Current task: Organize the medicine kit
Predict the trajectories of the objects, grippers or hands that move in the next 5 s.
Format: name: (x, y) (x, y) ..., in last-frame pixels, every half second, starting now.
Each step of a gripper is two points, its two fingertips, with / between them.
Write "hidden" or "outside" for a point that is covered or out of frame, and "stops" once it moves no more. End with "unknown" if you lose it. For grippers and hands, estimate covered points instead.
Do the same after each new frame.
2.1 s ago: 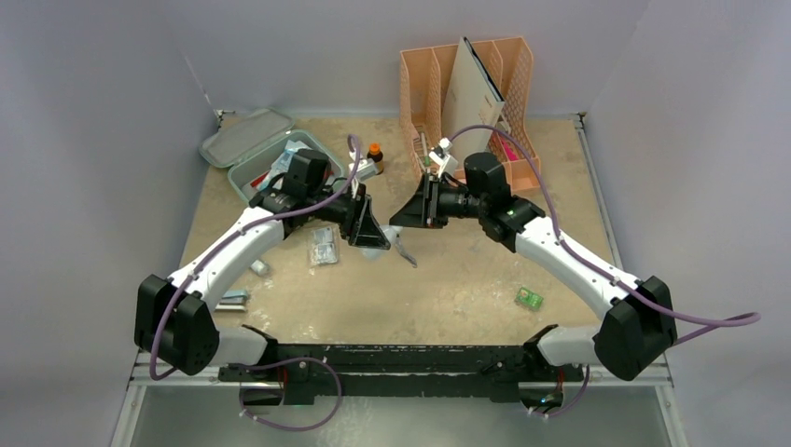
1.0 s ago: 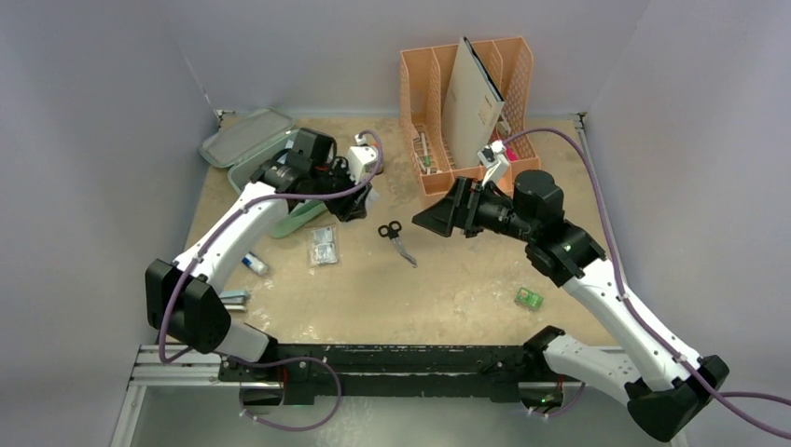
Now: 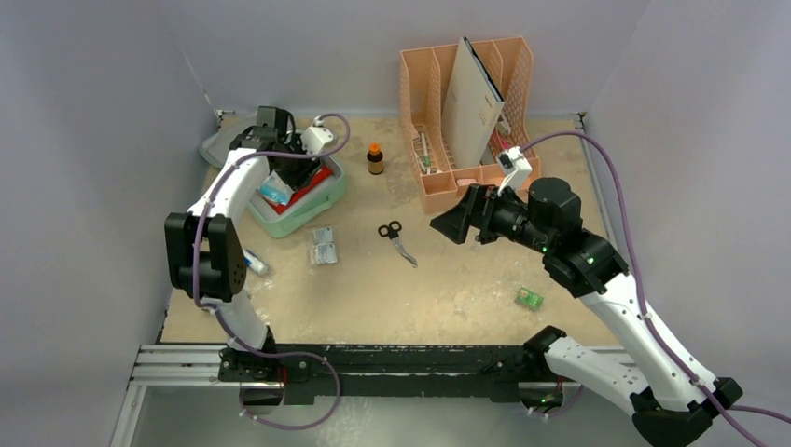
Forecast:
robot's left gripper: (300, 173)/(309, 184) (312, 175)/(321, 185) (321, 179)/(329, 188) (319, 175)/(332, 188) (321, 165)/(334, 177) (301, 129)/(329, 142) (312, 182)/(339, 183) (290, 201)/(323, 199) (293, 206)/(324, 205) stops
robot's right gripper: (433, 220)/(460, 216) (437, 216)/(466, 211) (441, 214)/(471, 210) (442, 215)/(472, 211) (443, 216)/(473, 211) (440, 213)/(472, 212) (418, 184)/(440, 183) (386, 150)/(407, 144) (372, 150)/(390, 141) (368, 147)/(376, 142) (374, 152)/(381, 148)

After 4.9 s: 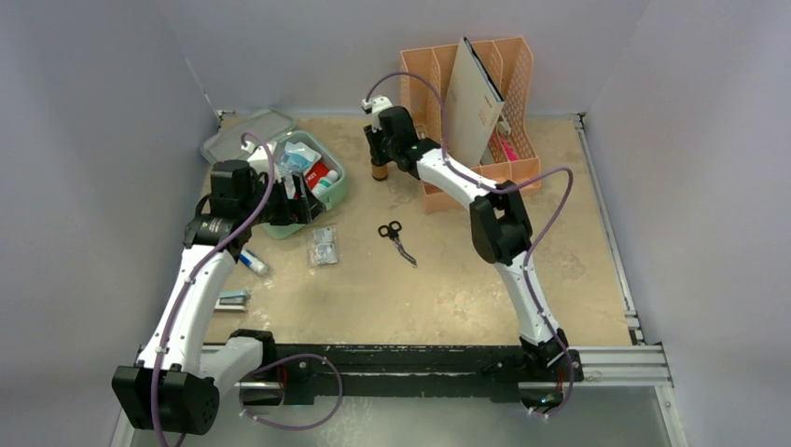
brown bottle with orange cap: (379, 167) (385, 175) (379, 208) (376, 214) (375, 222) (370, 218) (358, 202) (350, 189) hidden hidden (284, 203)
robot's left gripper: (296, 207)/(324, 206) (309, 204)/(333, 205) (350, 212)/(361, 213) (372, 223)/(378, 228) (376, 214)/(380, 218) (375, 213)/(379, 219) (363, 200)/(370, 209) (340, 184)/(350, 195) (304, 177)/(314, 187) (289, 184)/(299, 195) (294, 194)/(302, 204)
robot's right gripper: (372, 151)/(380, 148) (386, 155)/(395, 152) (387, 196)/(394, 195) (383, 192)/(387, 191) (382, 196)/(387, 196) (382, 197)/(388, 197) (394, 198)/(413, 197) (416, 210)/(438, 210) (419, 216)/(443, 214) (422, 226)/(447, 223) (422, 228)/(448, 223)

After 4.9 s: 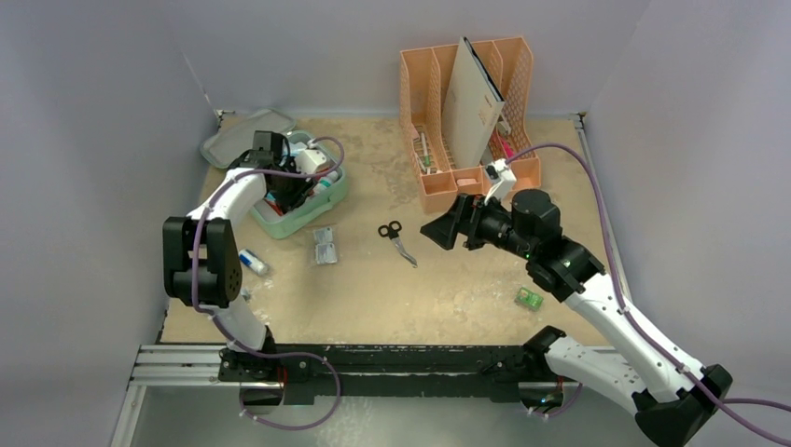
robot's left gripper: (292, 194)/(301, 204) (292, 195)/(300, 205) (290, 197)/(300, 209) (291, 194)/(303, 206) (296, 180)/(306, 188) (301, 191)/(306, 197) (291, 190)/(297, 195) (285, 184)/(291, 189) (282, 175)/(289, 181) (278, 145)/(302, 159) (292, 182)/(321, 182)
robot's right gripper: (423, 227)/(448, 223) (421, 228)/(447, 224) (420, 227)/(446, 223) (420, 226)/(446, 222) (418, 224)/(444, 220) (416, 223)/(442, 220) (415, 223)/(442, 219) (416, 224)/(442, 220) (418, 226)/(446, 223) (421, 227)/(446, 227) (413, 237)/(422, 237)

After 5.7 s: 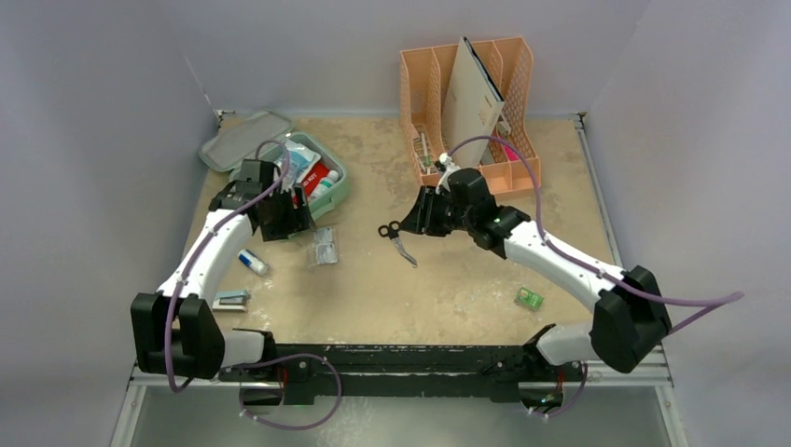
clear bag of sachets: (324, 246) (324, 246) (324, 246) (322, 230) (319, 209) (316, 189) (313, 180) (311, 175) stops
robot's left gripper: (291, 235)/(316, 228) (309, 249)/(331, 245) (315, 252)/(330, 250) (322, 248)/(326, 248) (321, 237)/(323, 237) (310, 188)/(311, 189) (298, 168)/(300, 169) (305, 175)/(307, 176) (295, 162)/(314, 177) (286, 135)/(317, 152) (293, 175)/(325, 179)
robot's right gripper: (400, 226)/(411, 227) (412, 220)/(427, 219) (421, 224)/(437, 222) (424, 226)/(441, 224) (425, 226)/(442, 224) (426, 227)/(443, 224) (430, 228)/(449, 224) (428, 221)/(448, 217) (427, 221)/(448, 217) (431, 228)/(453, 225) (429, 244)/(440, 243)

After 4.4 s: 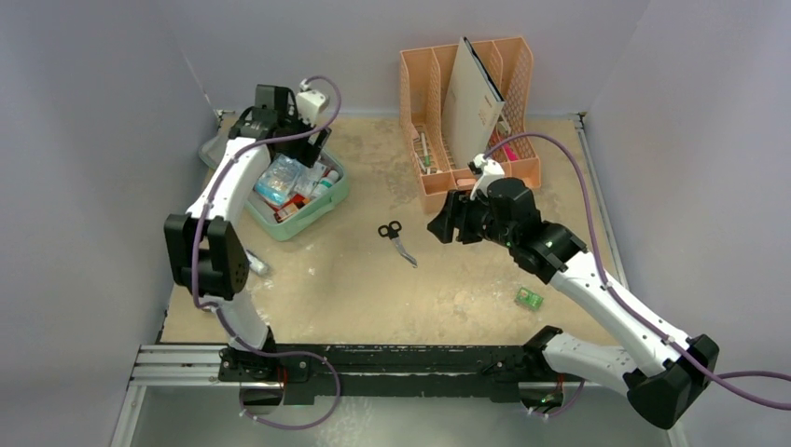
black-handled scissors: (397, 241) (397, 241) (397, 241) (397, 241) (397, 241) (398, 242) (404, 252) stops
robot's left gripper: (290, 140)/(318, 157) (294, 163)/(326, 169) (291, 208)/(325, 209) (299, 219)/(331, 220) (288, 212)/(320, 214) (283, 211)/(314, 212) (290, 212)/(317, 211) (317, 224)/(337, 221) (322, 225)/(341, 223) stops
robot's right gripper: (429, 225)/(451, 222) (432, 241)/(444, 240) (407, 236)/(415, 235) (389, 225)/(396, 223) (386, 227)/(393, 224) (388, 229)/(392, 227) (393, 243)/(396, 241) (385, 235)/(386, 234) (405, 242)/(414, 238) (396, 245)/(405, 242) (399, 240)/(407, 238)

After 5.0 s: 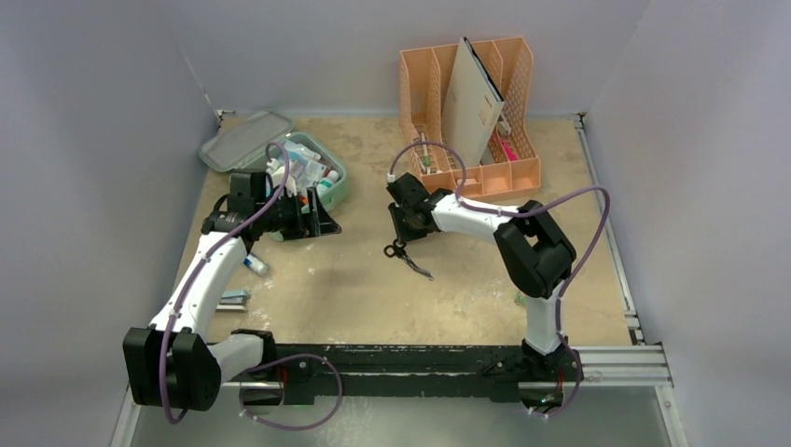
black-handled scissors: (405, 258) (404, 260) (398, 266) (395, 271) (389, 267) (386, 270) (391, 272) (399, 272) stops
robot's left gripper: (319, 231)/(340, 228) (317, 231)/(339, 228) (323, 236)/(342, 232) (349, 251)/(365, 246) (357, 256)/(370, 250) (367, 259)/(378, 254) (379, 260)/(383, 259) (365, 247)/(375, 245) (360, 249)/(380, 246) stops
robot's right gripper: (400, 240)/(407, 238) (401, 240)/(403, 239) (398, 244)/(398, 244) (394, 252)/(394, 252) (387, 244)/(387, 244) (381, 249)/(381, 249) (381, 246)/(381, 246) (404, 254)/(408, 252) (406, 285)/(408, 284) (412, 295)/(412, 295) (418, 299)/(418, 299)

